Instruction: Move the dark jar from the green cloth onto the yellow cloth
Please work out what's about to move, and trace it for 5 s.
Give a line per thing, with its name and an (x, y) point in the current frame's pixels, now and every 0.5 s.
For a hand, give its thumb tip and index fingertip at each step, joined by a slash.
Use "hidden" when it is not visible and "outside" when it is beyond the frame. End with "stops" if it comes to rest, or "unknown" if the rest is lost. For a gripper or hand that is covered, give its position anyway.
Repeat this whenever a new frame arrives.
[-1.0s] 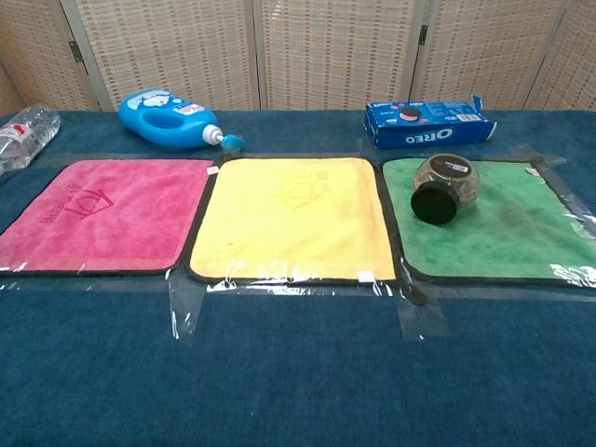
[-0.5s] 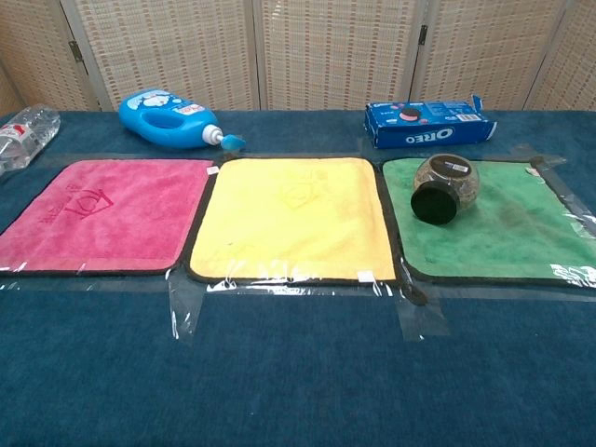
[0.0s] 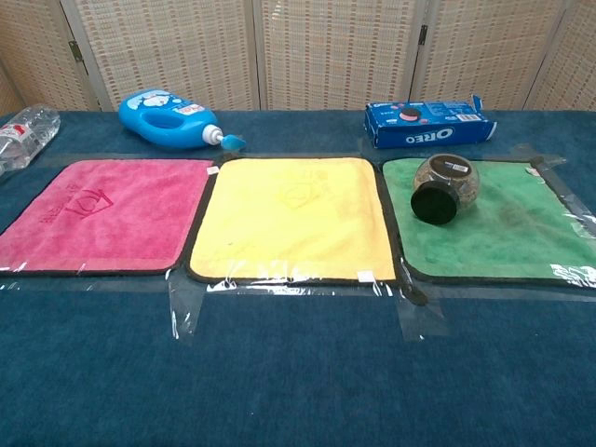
glass jar with black lid: (445, 188) (445, 188) (445, 188) (445, 188) (445, 188) (445, 188) (415, 194) (364, 208) (336, 219) stops
five-fingered robot hand: outside (563, 202)/(526, 128) (543, 184)/(498, 114) (520, 175)/(469, 112) (497, 173)/(454, 119) (487, 173)/(444, 123) (446, 179)/(403, 131) (394, 193)/(351, 145) (370, 201)/(318, 139) (372, 209)/(307, 132) (364, 244)/(291, 165)

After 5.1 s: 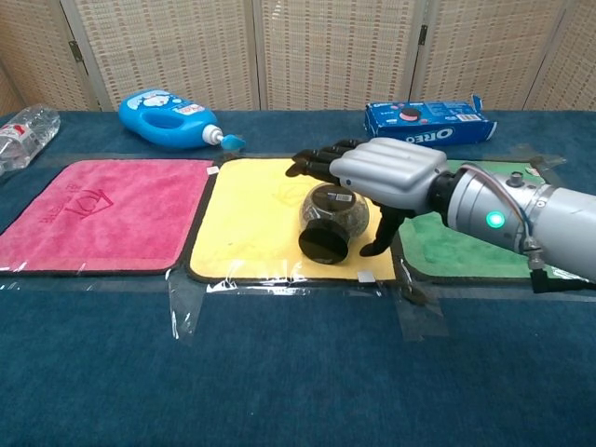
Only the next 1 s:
glass jar with black lid: (333, 221) (315, 199) (311, 197)
five-fingered robot hand: (361, 252)/(288, 173) (325, 214)/(262, 144) (351, 203)/(283, 117)

